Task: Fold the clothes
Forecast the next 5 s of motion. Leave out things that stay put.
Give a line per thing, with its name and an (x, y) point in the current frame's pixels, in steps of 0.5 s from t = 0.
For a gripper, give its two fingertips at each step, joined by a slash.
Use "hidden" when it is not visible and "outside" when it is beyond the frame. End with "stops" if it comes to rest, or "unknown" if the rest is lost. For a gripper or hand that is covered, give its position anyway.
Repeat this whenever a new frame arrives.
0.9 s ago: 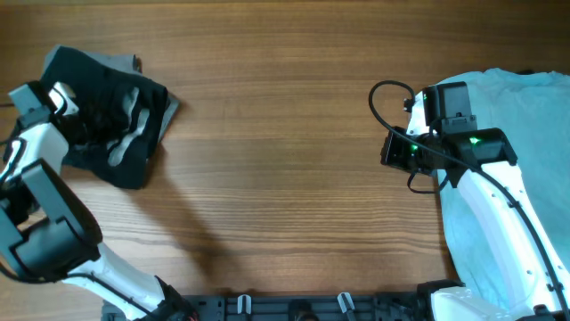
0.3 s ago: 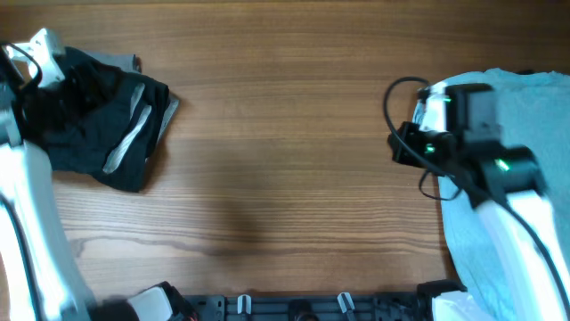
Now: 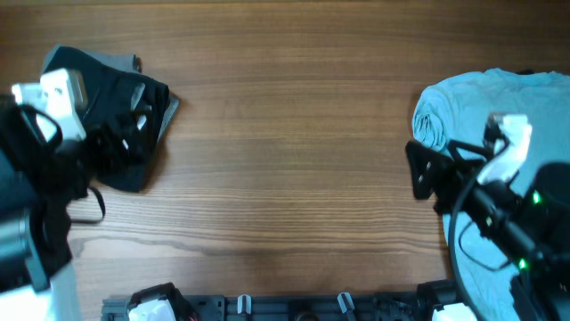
robot's left gripper: (98, 125)/(151, 115) (88, 139)/(145, 128) (88, 139)/(145, 128) (88, 140)/(145, 128) (88, 140)/(145, 128) (95, 138)/(152, 129) (138, 119)/(193, 128) (148, 163)/(200, 174) (163, 168)/(208, 175) (160, 169)/(205, 173) (165, 169)/(210, 175)
robot's right gripper: (407, 146)/(449, 145) (409, 170)/(447, 188) (417, 144)/(475, 131) (381, 178)/(425, 167) stops

